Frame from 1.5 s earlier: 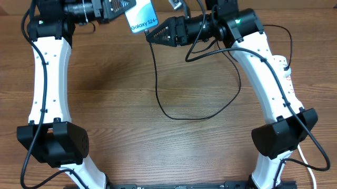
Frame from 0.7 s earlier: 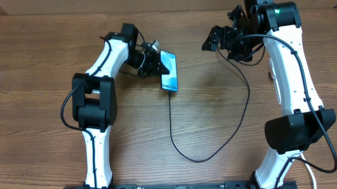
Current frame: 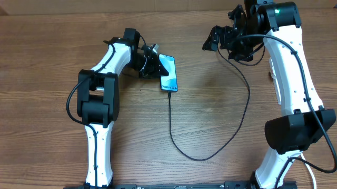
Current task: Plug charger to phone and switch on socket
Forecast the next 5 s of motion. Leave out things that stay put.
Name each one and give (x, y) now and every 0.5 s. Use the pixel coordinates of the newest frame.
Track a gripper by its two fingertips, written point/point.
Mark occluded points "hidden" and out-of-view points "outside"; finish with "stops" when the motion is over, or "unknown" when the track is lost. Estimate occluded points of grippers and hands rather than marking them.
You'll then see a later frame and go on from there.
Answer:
robot's left gripper: (166, 75)/(168, 74) (154, 77)/(171, 71) (127, 63)/(149, 59) (109, 35)/(135, 32) stops
robot's right gripper: (205, 49)/(229, 56) (215, 48)/(241, 56) (274, 45)/(299, 59) (312, 62)/(334, 81) (297, 78)/(316, 95) (291, 78)/(309, 95) (290, 78)/(308, 95) (290, 78)/(308, 96) (288, 81)/(305, 99) (318, 68)/outside (272, 97)/(302, 113)

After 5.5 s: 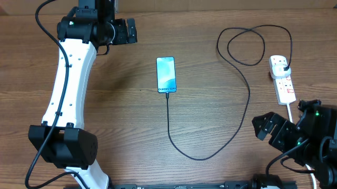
robot's left gripper: (109, 36)/(135, 33) (109, 36)/(135, 33) (109, 36)/(135, 33) (109, 36)/(135, 33) (109, 36)/(135, 33) (109, 36)/(135, 33) (109, 36)/(135, 33) (109, 37)/(135, 33) (104, 50)/(131, 47) (88, 94)/(118, 90) (76, 122)/(103, 112)
robot's right gripper: (254, 122)/(282, 137) (251, 111)/(279, 122) (232, 109)/(258, 104) (227, 111)/(252, 102) stops

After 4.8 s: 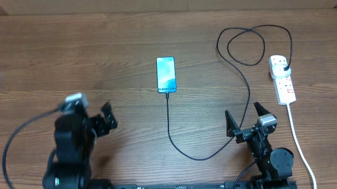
robot's left gripper: (79, 114)/(107, 105) (77, 123)/(104, 113) (86, 122)/(114, 118) (88, 112)/(116, 111) (87, 109)/(116, 108) (86, 112)/(114, 110) stops
robot's right gripper: (227, 111)/(254, 103) (227, 111)/(254, 103) (227, 111)/(254, 103) (227, 111)/(254, 103) (227, 111)/(254, 103) (227, 111)/(254, 103) (227, 111)/(254, 103) (228, 111)/(254, 103) (238, 107)/(266, 103) stops

